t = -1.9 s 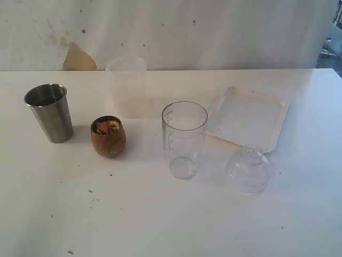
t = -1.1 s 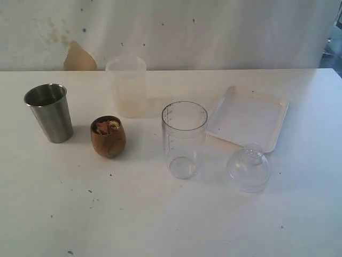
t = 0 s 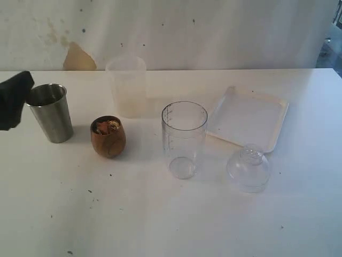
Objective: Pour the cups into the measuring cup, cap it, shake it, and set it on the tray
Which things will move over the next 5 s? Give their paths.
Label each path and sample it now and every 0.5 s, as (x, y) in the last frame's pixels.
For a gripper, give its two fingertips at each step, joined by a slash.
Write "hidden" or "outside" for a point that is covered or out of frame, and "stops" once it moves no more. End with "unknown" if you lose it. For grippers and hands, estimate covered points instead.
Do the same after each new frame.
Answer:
wooden cup: (108, 137) (108, 137) (108, 137) (108, 137) (108, 137) (108, 137) (110, 135) (111, 129) (109, 107) (117, 91) (133, 76)
gold coins and brown pieces: (107, 127) (107, 127) (107, 127) (107, 127) (107, 127) (107, 127) (109, 126) (110, 120) (109, 97) (119, 83) (138, 70)
robot's left gripper: outside/(33, 75) (38, 90)/(78, 103) (69, 103)/(106, 119) (80, 97)/(115, 112) (82, 95)/(117, 111) (95, 110)/(126, 127) (104, 118)/(133, 131) (112, 123)/(132, 133) (114, 115)/(134, 126) (115, 77)/(138, 96) (139, 69)/(161, 93)

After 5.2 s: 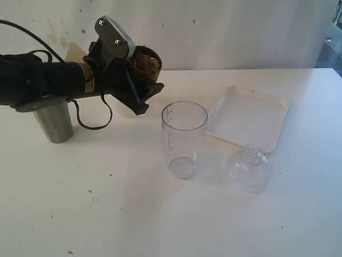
wooden cup: (139, 69) (152, 74) (157, 67) (162, 65) (169, 72) (170, 73) (173, 70) (177, 67) (178, 70) (179, 73) (179, 75)
gold coins and brown pieces: (145, 64) (160, 72) (165, 70) (169, 68) (175, 78) (175, 82) (177, 83) (182, 82) (182, 88) (183, 134) (183, 163)
robot's left gripper: (143, 61)/(164, 86) (156, 64)/(172, 96) (160, 51)/(172, 87) (166, 49)/(176, 85) (174, 51)/(178, 89) (177, 51)/(175, 89) (181, 49)/(175, 87) (191, 44)/(182, 81) (194, 46)/(180, 80) (196, 51)/(180, 83) (200, 53)/(181, 81)

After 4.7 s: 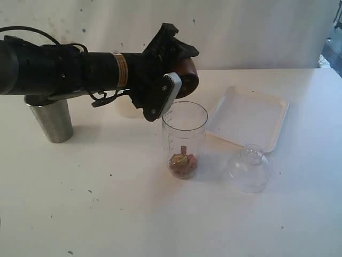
wooden cup: (180, 74) (179, 75) (182, 74) (186, 73) (156, 55) (130, 48) (121, 86) (112, 124) (112, 130) stops
robot's left gripper: (198, 51)/(182, 83) (202, 56)/(180, 79) (207, 57)/(183, 77) (212, 53)/(191, 76) (181, 12)/(193, 54) (127, 39)/(150, 61) (117, 94)/(138, 112) (115, 116)/(136, 129) (113, 120)/(135, 132) (112, 114)/(140, 129) (108, 66)/(140, 84)

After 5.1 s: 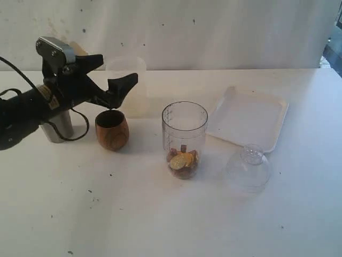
robot's left gripper: (105, 58)/(138, 76) (62, 36)/(103, 51) (14, 59)/(59, 63) outside/(33, 107) (2, 116)/(49, 116) (24, 112)/(65, 113) (35, 113)/(73, 115) (39, 100)/(76, 101) (41, 99)/(78, 100) stops

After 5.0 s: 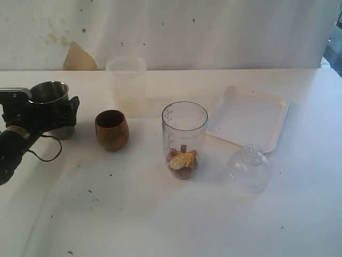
steel cup: (53, 110) (51, 108) (55, 97) (59, 72) (103, 82) (129, 83) (139, 84) (143, 83) (145, 78) (148, 77) (150, 78)
robot's left gripper: (41, 97)/(77, 98) (45, 97)/(73, 98) (49, 82)/(77, 86) (60, 57)/(88, 64) (107, 66)/(133, 76) (132, 65)/(159, 77) (145, 71)/(170, 87) (146, 67)/(170, 89) (148, 57)/(172, 82) (156, 58)/(178, 86) (158, 57)/(178, 88)

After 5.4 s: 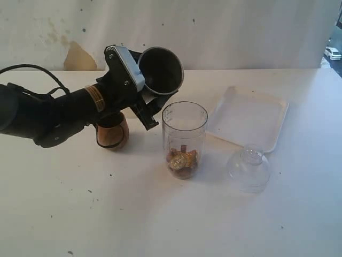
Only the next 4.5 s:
steel cup: (151, 78) (155, 73) (159, 74) (159, 75) (160, 73) (161, 71) stops
robot's left gripper: (159, 55)/(177, 88) (164, 50)/(180, 84) (168, 52)/(182, 88) (169, 52)/(182, 89) (169, 51)/(182, 88) (171, 49)/(183, 86) (172, 49)/(183, 86) (174, 47)/(185, 85) stops

